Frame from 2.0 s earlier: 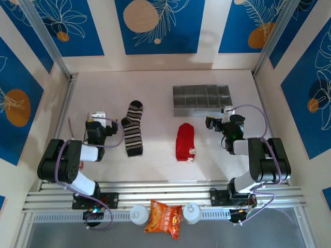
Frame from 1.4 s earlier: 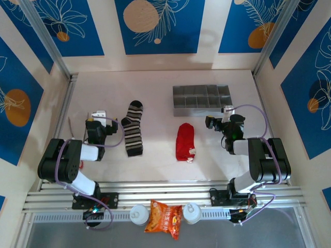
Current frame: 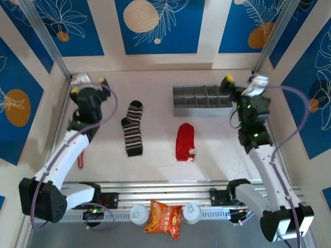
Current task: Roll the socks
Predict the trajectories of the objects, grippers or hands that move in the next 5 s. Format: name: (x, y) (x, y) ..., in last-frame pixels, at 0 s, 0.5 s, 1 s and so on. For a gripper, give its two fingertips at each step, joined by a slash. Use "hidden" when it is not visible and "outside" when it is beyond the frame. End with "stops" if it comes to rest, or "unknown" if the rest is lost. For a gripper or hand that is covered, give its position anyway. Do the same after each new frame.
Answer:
black striped sock: (133, 129) (133, 129) (134, 129) (139, 130) (154, 131) stops
robot's left gripper: (80, 89)/(101, 82) (120, 130)/(129, 123) (129, 137)/(133, 135) (142, 138)/(146, 136) (155, 140)/(160, 138) (144, 134)/(149, 131) (135, 141)/(140, 137) (131, 143)/(136, 138) (132, 151)/(138, 141) (142, 153)/(145, 142) (145, 149)/(147, 142)
robot's right gripper: (230, 76)/(252, 81) (161, 122)/(175, 109) (148, 153)/(154, 136) (151, 153)/(158, 137) (162, 161)/(165, 145) (154, 164)/(154, 150) (153, 160)/(153, 151) (153, 154)/(153, 152) (150, 149)/(150, 148) stops

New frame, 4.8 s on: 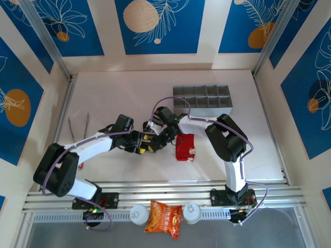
robot's left gripper: (145, 149)/(147, 140) (146, 149)/(147, 145) (146, 147)/(147, 145) (146, 148)/(147, 145) (146, 148)/(147, 145) (146, 147)/(148, 144) (146, 147)/(147, 145) (146, 147)/(148, 144) (141, 142)/(147, 132) (143, 146)/(147, 139) (144, 146)/(147, 140)
robot's right gripper: (150, 150)/(151, 149) (150, 149)/(153, 147) (156, 148)/(160, 142) (152, 149)/(156, 141) (152, 145)/(155, 140) (153, 147)/(157, 140) (150, 146)/(154, 140) (151, 147)/(154, 144) (154, 142)/(154, 142) stops

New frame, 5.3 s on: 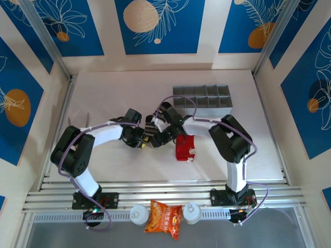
black striped sock: (156, 125) (154, 128) (153, 129) (151, 130) (151, 133) (151, 136) (151, 138) stops
robot's left gripper: (144, 145)/(146, 141) (141, 149)/(143, 146) (140, 151)/(142, 148) (136, 149)/(141, 143) (131, 151)/(137, 140) (138, 157)/(143, 147) (140, 158)/(144, 152) (141, 156)/(142, 155) stops
robot's right gripper: (152, 145)/(155, 142) (151, 158)/(152, 148) (147, 153)/(147, 145) (147, 150)/(147, 150) (149, 155)/(149, 155) (148, 154)/(148, 154) (147, 154)/(147, 154) (149, 156)/(150, 153) (146, 162)/(148, 156) (145, 163)/(148, 155) (143, 158)/(143, 157)

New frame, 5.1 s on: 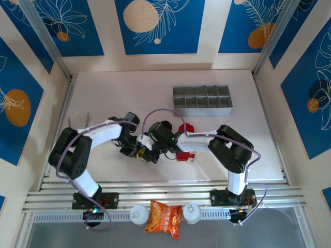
robot's left gripper: (139, 156)/(140, 155) (132, 155)/(138, 146) (135, 157)/(140, 150) (137, 157)/(141, 151) (138, 156)/(141, 151) (136, 156)/(141, 150) (130, 153)/(135, 141) (135, 154)/(140, 146) (139, 157)/(144, 149) stops
robot's right gripper: (143, 157)/(143, 157) (145, 152)/(145, 152) (145, 153)/(146, 153) (150, 158)/(154, 151) (143, 161)/(146, 152) (144, 154)/(145, 154) (149, 153)/(149, 152) (149, 151)/(150, 151) (148, 151)/(149, 151) (151, 162)/(155, 153) (148, 158)/(150, 147)

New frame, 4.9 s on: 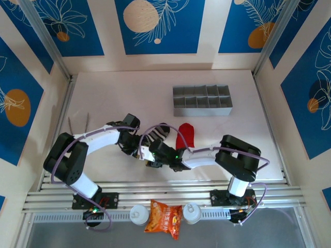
robot's left gripper: (140, 155)/(144, 150) (140, 155)/(143, 150) (140, 155)/(143, 150) (139, 155)/(143, 150) (134, 152)/(141, 141) (138, 152)/(144, 141) (143, 152)/(149, 144) (143, 152)/(143, 151) (141, 157)/(141, 156) (141, 157)/(142, 157) (137, 156)/(143, 150)
robot's right gripper: (148, 159)/(150, 148) (151, 156)/(154, 145) (145, 158)/(148, 144) (148, 154)/(149, 150) (149, 153)/(149, 152) (152, 150)/(153, 150) (152, 150)/(153, 150) (152, 158)/(156, 151) (148, 165)/(152, 153) (146, 161)/(148, 155) (147, 157)/(148, 156)

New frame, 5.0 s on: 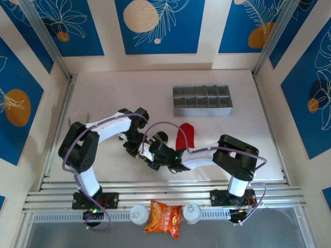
robot's left gripper: (137, 156)/(143, 151) (135, 153)/(143, 144) (137, 155)/(144, 147) (138, 156)/(145, 148) (144, 156)/(149, 152) (145, 156)/(149, 152) (146, 156)/(150, 153) (143, 157)/(150, 151) (139, 152)/(149, 142) (138, 155)/(145, 148) (145, 155)/(151, 150)
robot's right gripper: (147, 157)/(148, 156) (149, 156)/(150, 155) (149, 155)/(150, 155) (149, 155)/(150, 154) (152, 160)/(156, 154) (154, 163)/(159, 152) (151, 161)/(155, 152) (153, 157)/(154, 156) (151, 159)/(152, 158) (152, 158)/(153, 157) (153, 157)/(154, 157)

